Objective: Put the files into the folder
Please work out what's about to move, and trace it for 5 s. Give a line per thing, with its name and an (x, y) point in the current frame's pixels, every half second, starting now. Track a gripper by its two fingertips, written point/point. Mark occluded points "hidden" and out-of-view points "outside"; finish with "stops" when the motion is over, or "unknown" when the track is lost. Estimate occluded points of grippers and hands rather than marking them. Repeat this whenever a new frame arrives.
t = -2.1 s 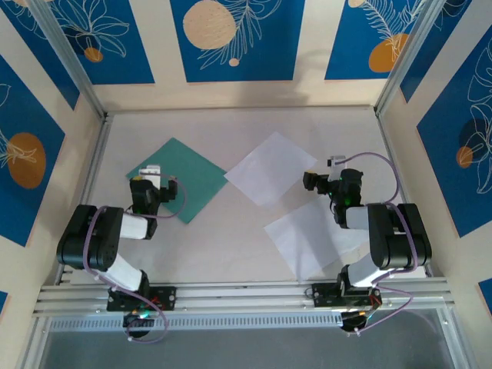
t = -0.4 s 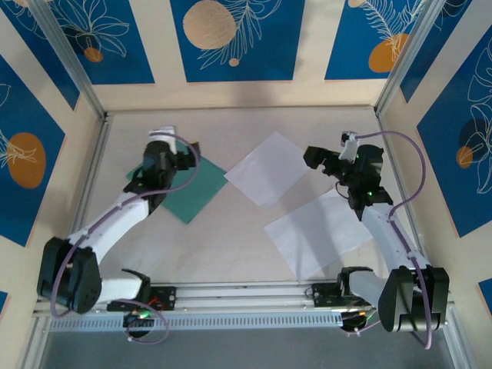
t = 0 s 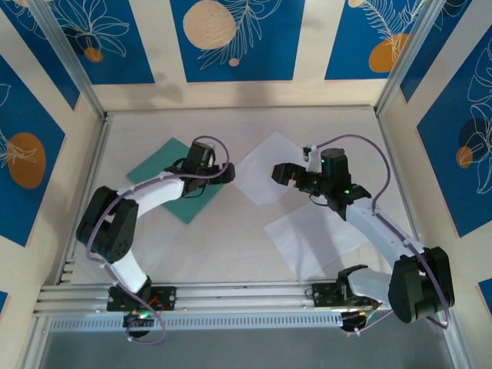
green folder: (178, 179) (177, 180) (178, 189) (175, 197) (175, 198) (176, 197) (179, 196) (183, 192) (187, 189) (191, 189) (199, 191)
robot's left gripper: (206, 173)/(230, 171) (203, 191)/(225, 185) (199, 205)/(221, 201) (175, 215)/(201, 211) (140, 206)/(164, 194) (148, 203)/(169, 190) (149, 203)/(169, 189) (150, 202)/(171, 189) (158, 191)/(177, 179) (161, 189)/(180, 177) (168, 192)/(185, 181)
robot's right gripper: (273, 171)/(290, 176) (266, 179)/(285, 189) (255, 176)/(273, 188) (242, 181)/(260, 191) (231, 189)/(247, 196) (207, 194)/(222, 199) (203, 191)/(219, 196) (205, 197)/(222, 201) (204, 200)/(222, 203) (206, 202)/(223, 206) (210, 202)/(224, 205)

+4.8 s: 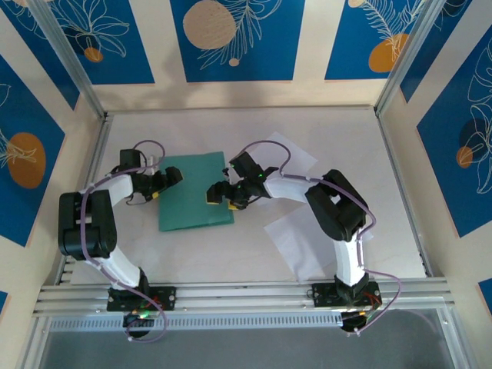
green folder: (194, 191) (208, 192) (224, 191) (232, 191) (231, 190) (227, 188) (221, 186) (214, 185) (211, 186) (210, 189) (209, 192)
white paper sheet: (271, 171) (271, 171) (276, 169) (279, 168) (279, 168) (279, 168) (279, 168) (279, 168) (279, 168) (279, 166) (280, 164)
robot's left gripper: (164, 191)/(182, 179) (177, 193)/(195, 182) (193, 193)/(211, 183) (200, 195)/(218, 185) (185, 185)/(206, 179) (178, 192)/(200, 194) (166, 196)/(189, 201) (156, 197)/(181, 201) (148, 200)/(175, 202) (139, 191)/(166, 193) (148, 188)/(173, 190)
robot's right gripper: (208, 202)/(223, 206) (217, 205)/(229, 208) (230, 199)/(243, 203) (240, 196)/(253, 201) (238, 193)/(252, 198) (215, 176)/(230, 180) (183, 171)/(200, 174) (162, 172)/(179, 177) (158, 176)/(175, 182) (157, 179)/(174, 185) (162, 182)/(179, 189)

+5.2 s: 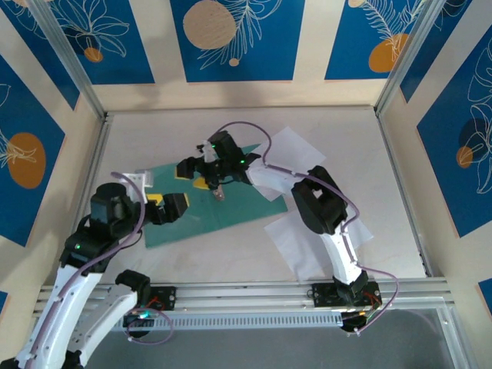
green folder: (209, 194) (213, 193) (217, 193) (220, 192) (221, 189) stops
white paper sheet: (280, 163) (282, 165) (284, 167) (286, 169) (289, 171) (291, 171) (291, 172) (291, 173) (286, 175) (277, 181) (274, 184)
robot's left gripper: (163, 196)/(186, 196) (183, 213)/(204, 209) (185, 224)/(207, 218) (186, 215)/(208, 209) (184, 211)/(206, 204) (209, 169)/(234, 170) (263, 175)/(285, 179) (265, 185)/(286, 186) (261, 191)/(282, 191) (252, 203)/(274, 201) (252, 198)/(275, 198)
robot's right gripper: (176, 176)/(193, 184) (216, 188)/(234, 196) (221, 197)/(239, 206) (223, 202)/(240, 210) (222, 198)/(240, 206) (250, 158)/(267, 168) (289, 166)/(304, 182) (295, 173)/(310, 191) (295, 175)/(309, 193) (294, 178)/(308, 195) (288, 178)/(303, 195)

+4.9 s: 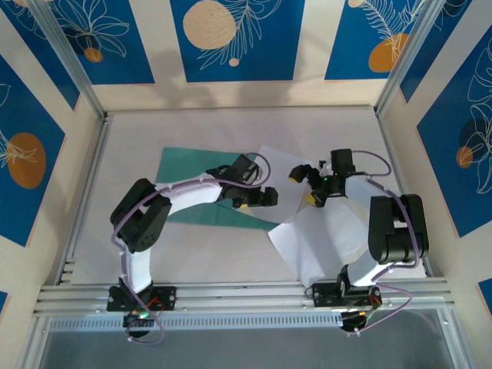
white paper sheet: (274, 184) (274, 184) (273, 184) (272, 184) (271, 183) (268, 181) (265, 177) (264, 175) (262, 175) (263, 174) (270, 174)
robot's left gripper: (252, 204)/(275, 203) (252, 175)/(275, 178) (250, 169)/(270, 172) (246, 172)/(265, 174) (244, 174)/(264, 177) (242, 173)/(263, 176) (238, 171)/(261, 175) (235, 171)/(258, 176) (233, 170)/(257, 174) (235, 172)/(258, 175) (243, 173)/(266, 173)

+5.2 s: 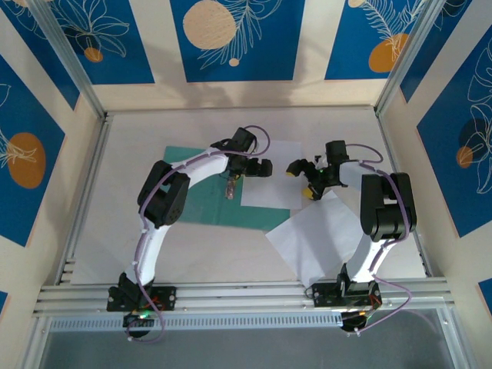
white paper sheet: (272, 174) (272, 175) (272, 174) (274, 173) (274, 173) (273, 173) (272, 174) (271, 173) (264, 163) (250, 147) (253, 151)
robot's left gripper: (246, 173)/(268, 173) (242, 172)/(265, 172) (242, 173)/(264, 173) (247, 173)/(265, 172) (247, 172)/(265, 169) (247, 173)/(263, 167) (246, 175)/(259, 167) (251, 173)/(255, 171) (252, 163)/(252, 163) (248, 138)/(248, 138) (255, 143)/(255, 143)
robot's right gripper: (287, 174)/(302, 191) (288, 174)/(302, 191) (287, 173)/(302, 189) (285, 174)/(300, 189) (284, 174)/(299, 189) (284, 174)/(299, 189) (284, 174)/(299, 189) (284, 174)/(299, 189) (288, 159)/(298, 177) (287, 167)/(288, 188) (281, 165)/(279, 184)

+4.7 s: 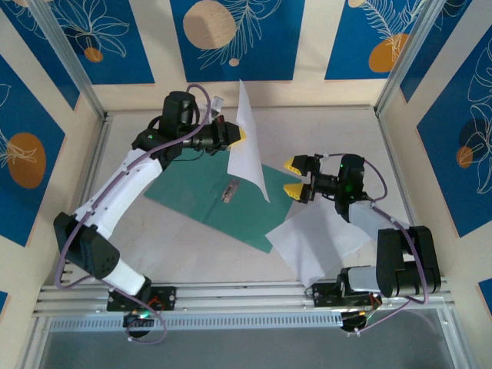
white paper sheet: (248, 144) (257, 155) (254, 163) (254, 166) (257, 171) (258, 178) (261, 173) (260, 170) (259, 169) (260, 171) (262, 173)
robot's left gripper: (245, 137)/(245, 137) (256, 147)/(256, 147) (248, 161)/(248, 161) (237, 166)/(237, 166) (233, 170)/(233, 170) (231, 174)/(231, 174) (232, 170)/(232, 170) (233, 166)/(233, 166) (234, 165)/(234, 165) (236, 169)/(236, 169) (235, 172)/(235, 172)
robot's right gripper: (284, 165)/(284, 185) (278, 163)/(276, 182) (278, 160)/(273, 177) (284, 159)/(278, 173) (288, 160)/(282, 173) (289, 161)/(283, 175) (288, 164)/(285, 172) (286, 165)/(284, 172) (286, 165)/(284, 173) (287, 164)/(285, 171) (285, 165)/(284, 168)

